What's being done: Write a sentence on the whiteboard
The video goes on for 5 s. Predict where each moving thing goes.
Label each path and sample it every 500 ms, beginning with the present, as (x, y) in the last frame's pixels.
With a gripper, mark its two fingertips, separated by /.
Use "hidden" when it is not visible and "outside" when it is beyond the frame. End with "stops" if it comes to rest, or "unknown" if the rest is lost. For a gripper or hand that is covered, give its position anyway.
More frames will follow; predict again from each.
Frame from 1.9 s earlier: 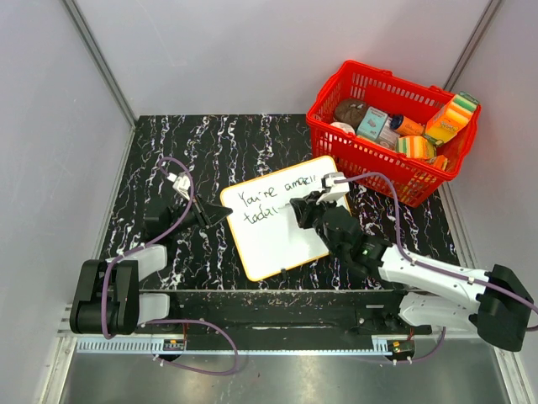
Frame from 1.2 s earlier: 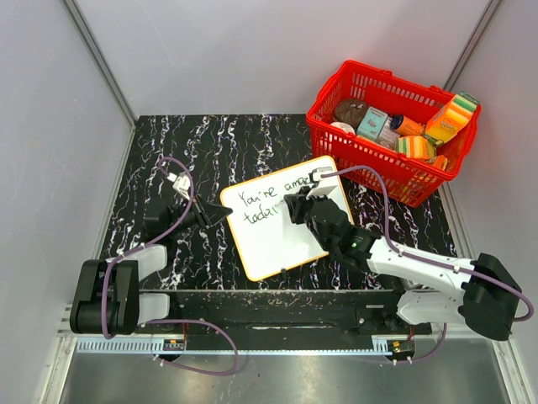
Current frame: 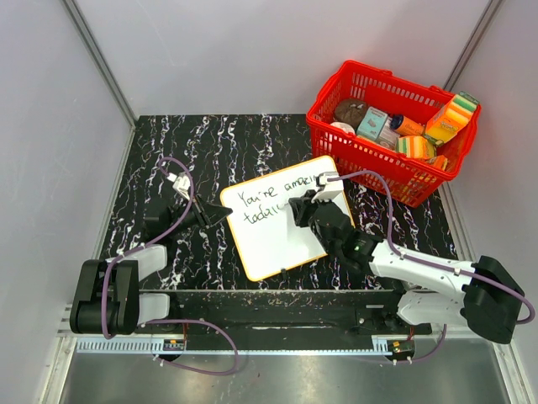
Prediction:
white marker pen: (296, 201) (297, 204) (296, 209) (297, 215) (303, 218) (308, 216) (307, 219) (308, 232) (322, 258) (328, 266) (330, 270)
robot's left gripper: (230, 209)/(231, 209) (230, 209)/(231, 209) (230, 209)/(231, 209) (230, 209)/(231, 209) (230, 209)/(231, 209) (228, 209)/(234, 211) (223, 208)/(236, 214) (216, 206)/(231, 213) (198, 205)/(219, 209) stops
robot's right gripper: (294, 199)/(294, 199) (294, 202)/(295, 202) (293, 205)/(294, 205) (292, 210)/(293, 210) (309, 208)/(309, 208) (312, 211)/(312, 211) (311, 212)/(312, 212) (311, 225)/(311, 225) (326, 253)/(327, 253) (336, 272)/(337, 272) (334, 258)/(350, 270)

